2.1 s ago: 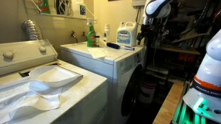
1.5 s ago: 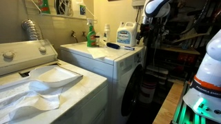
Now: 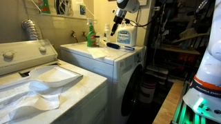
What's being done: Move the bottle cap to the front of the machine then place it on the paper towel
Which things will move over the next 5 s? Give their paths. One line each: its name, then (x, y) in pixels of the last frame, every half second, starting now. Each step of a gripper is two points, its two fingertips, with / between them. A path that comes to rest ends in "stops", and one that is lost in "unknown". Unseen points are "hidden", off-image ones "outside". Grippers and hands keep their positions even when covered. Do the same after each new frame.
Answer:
small white bottle cap: (105, 46) (105, 46) (105, 46) (105, 46) (105, 46) (105, 46) (104, 43) (111, 40) (120, 37) (123, 39) (122, 42)
gripper: (113, 34)/(112, 36) (109, 40)/(109, 41) (105, 42)/(106, 44) (104, 44)/(106, 46) (104, 45)/(106, 47) (105, 46)/(106, 47) (104, 43)/(104, 44) (111, 39)/(111, 40) (122, 37)/(121, 37) (125, 38)/(124, 38) (123, 44)/(121, 44)

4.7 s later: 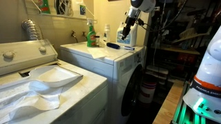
small white bottle cap: (122, 40) (122, 44) (121, 48) (121, 51) stops
gripper: (124, 40)/(123, 40) (122, 47)/(120, 47) (122, 51)/(119, 51) (122, 47)/(117, 49) (121, 43)/(119, 46) (115, 40)/(115, 44) (124, 41)/(128, 42) (126, 40)/(131, 42) (124, 43)/(131, 44) (121, 44)/(130, 46) (120, 46)/(129, 48)

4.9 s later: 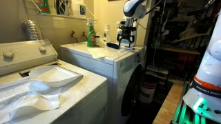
gripper: (120, 46)/(129, 47) (119, 48)/(128, 50) (119, 50)/(127, 51) (121, 51)/(123, 51) (121, 50)/(122, 51) (117, 46)/(118, 46) (114, 38)/(114, 38) (110, 30)/(111, 30) (115, 36)/(117, 37) (114, 40)/(117, 41) (113, 41)/(116, 43)

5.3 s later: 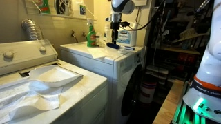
gripper: (113, 43)/(115, 44) (114, 42)/(113, 44) (117, 43)/(114, 45) (119, 46)/(114, 48) (118, 49)/(115, 51) (117, 50)/(116, 50) (116, 50)/(116, 50) (108, 43)/(107, 43) (106, 41)/(105, 41) (110, 43)/(108, 44) (113, 44)/(110, 46)

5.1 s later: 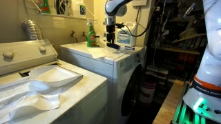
gripper: (113, 44)/(110, 46) (114, 47)/(111, 49) (115, 49)/(113, 51) (115, 50)/(115, 51) (115, 50)/(115, 50) (105, 46)/(105, 46) (92, 35)/(92, 35) (95, 37)/(95, 38) (100, 44)/(100, 44) (102, 48)/(102, 48) (103, 49)/(103, 50)

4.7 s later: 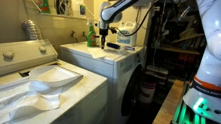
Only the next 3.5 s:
gripper: (103, 49)/(103, 49) (103, 48)/(103, 50) (104, 45)/(105, 49) (106, 43)/(106, 47) (108, 41)/(107, 46) (113, 35)/(112, 39) (125, 28)/(123, 31) (130, 28)/(127, 31)

